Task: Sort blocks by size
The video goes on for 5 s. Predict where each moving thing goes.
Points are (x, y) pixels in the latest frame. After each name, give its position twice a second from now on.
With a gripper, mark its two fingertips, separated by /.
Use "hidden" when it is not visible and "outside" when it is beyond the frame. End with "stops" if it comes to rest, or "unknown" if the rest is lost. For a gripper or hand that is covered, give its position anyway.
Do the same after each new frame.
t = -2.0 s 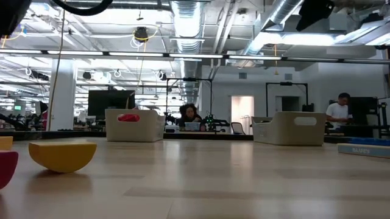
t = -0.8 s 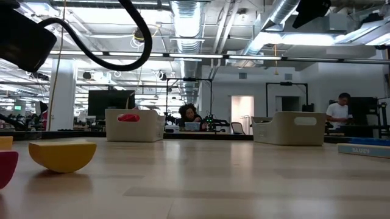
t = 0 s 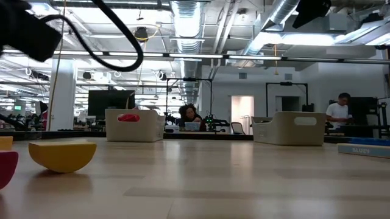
orange block: (4, 145) (4, 145) (4, 145) (4, 145) (4, 145) (4, 145) (4, 145) (4, 145) (4, 145) (11, 143) (47, 135)
robot's left gripper: outside (124, 106)/(131, 103) (221, 105)/(228, 101) (270, 108)/(277, 104) (262, 107)/(275, 98) (239, 68)/(244, 61) (159, 51)/(159, 35) (9, 89)/outside outside (2, 152)/outside (63, 133)/(61, 132)
robot's right gripper: (298, 12)/(294, 27) (305, 23)/(306, 36) (292, 12)/(299, 30) (291, 8)/(300, 28) (294, 5)/(303, 25) outside/(336, 18) outside/(365, 17) (329, 16)/(328, 32) (323, 12)/(322, 30) stops

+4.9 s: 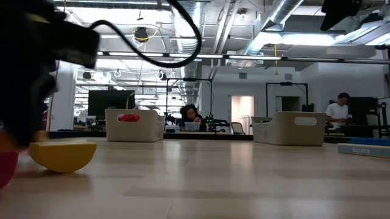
orange block: (21, 141) (153, 111) (236, 97) (271, 109) hidden hidden hidden hidden hidden hidden hidden
robot's left gripper: (35, 142)/(29, 142) (154, 111)/(156, 110) (235, 98)/(240, 94) (279, 115)/(287, 109) (254, 100)/(264, 91) (208, 83)/(211, 70) (85, 86)/(95, 61) outside (12, 96)/outside (45, 123)/outside (27, 159)/outside
robot's right gripper: (324, 13)/(323, 30) (327, 16)/(328, 33) (322, 23)/(327, 38) (315, 24)/(325, 39) (319, 22)/(327, 38) (346, 13)/(351, 34) (344, 24)/(344, 40) (340, 29)/(335, 42) stops

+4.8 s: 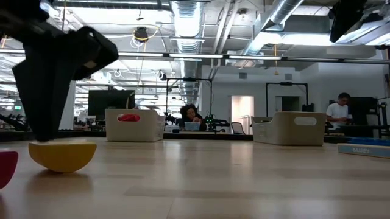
crimson half-round block: (4, 169) (13, 166) (22, 162) (162, 96) (227, 89) (270, 98) hidden hidden hidden hidden hidden
yellow half-round block: (63, 156) (66, 156) (69, 155) (94, 150) (97, 149) stops
robot's left gripper: (45, 131)/outside (24, 163)/outside outside (167, 94)/(162, 91) (233, 92)/(238, 88) (274, 103)/(281, 99) (274, 110)/(285, 103) (235, 93)/(239, 87) (157, 85)/(152, 73) (83, 114)/(74, 105) (98, 139)/(85, 135)
robot's right gripper: (337, 28)/(332, 42) (337, 28)/(332, 42) (337, 28)/(332, 42) (344, 29)/(341, 41) (334, 26)/(340, 38) (318, 29)/(328, 40) (316, 30)/(326, 41) (338, 12)/(341, 33) outside outside outside/(335, 0)

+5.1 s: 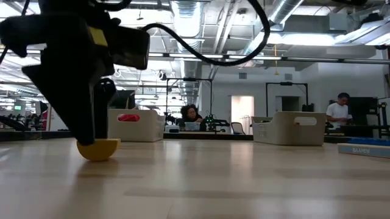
yellow half-round block: (98, 149) (97, 149) (127, 139) (210, 88) (215, 72) (254, 84) hidden hidden hidden hidden hidden
robot's left gripper: (101, 142)/(88, 140) (107, 147)/(94, 147) (121, 145)/(116, 144) (207, 95)/(211, 90) (222, 77)/(227, 72) (257, 86)/(263, 80) (282, 120)/(291, 115) (262, 89)/(272, 82) (241, 82)/(243, 76) (189, 68)/(190, 62) (157, 37)/(159, 28)
robot's right gripper: outside/(335, 0) outside/(335, 2) outside/(331, 7) outside/(332, 7) (322, 0)/(325, 24) (317, 11)/(325, 32) (329, 3)/(339, 27) (365, 12)/(369, 34) (389, 45)/outside outside outside

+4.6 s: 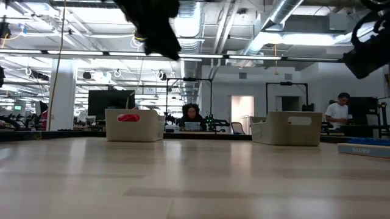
yellow rectangular block: hidden hidden hidden (352, 85) (287, 40) (234, 2) (221, 5) (187, 35) (151, 76) (134, 104) hidden
robot's left gripper: (179, 60)/(181, 53) (153, 38)/(155, 29) (149, 42)/(151, 34) (178, 43)/(178, 32) (218, 9)/outside outside outside (181, 45)/(184, 38) (136, 93)/(140, 93) (136, 96)/(143, 97) (144, 88)/(156, 86)
robot's right gripper: outside outside outside (357, 82)/(355, 92) (260, 21)/(262, 34) outside/(233, 5) outside/(224, 4) (260, 21)/(264, 40) (265, 20)/(269, 40) (254, 9)/(259, 32) (307, 51)/(317, 64)

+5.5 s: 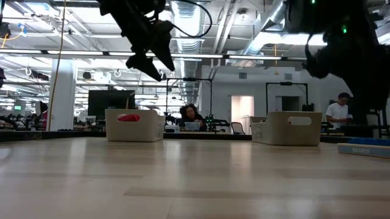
blue block: (367, 142) (367, 142) hidden hidden (329, 117) (254, 65) (218, 19) (213, 9) (210, 4) (198, 17) (157, 53)
robot's left gripper: (160, 80)/(172, 71) (160, 51)/(170, 36) (151, 52)/(160, 37) (151, 52)/(160, 38) (153, 52)/(160, 38) (173, 45)/(179, 25) (201, 33)/(212, 15) (205, 19)/(219, 4) (212, 16)/(223, 4) (208, 22)/(212, 17) (143, 65)/(146, 65)
robot's right gripper: (368, 107)/(382, 108) (362, 132)/(377, 133) (378, 146)/outside (379, 154)/outside (345, 134)/(351, 136) (240, 58)/(247, 68) (213, 12)/(219, 23) outside/(217, 12) outside/(215, 5) outside/(221, 13) outside/(255, 20)

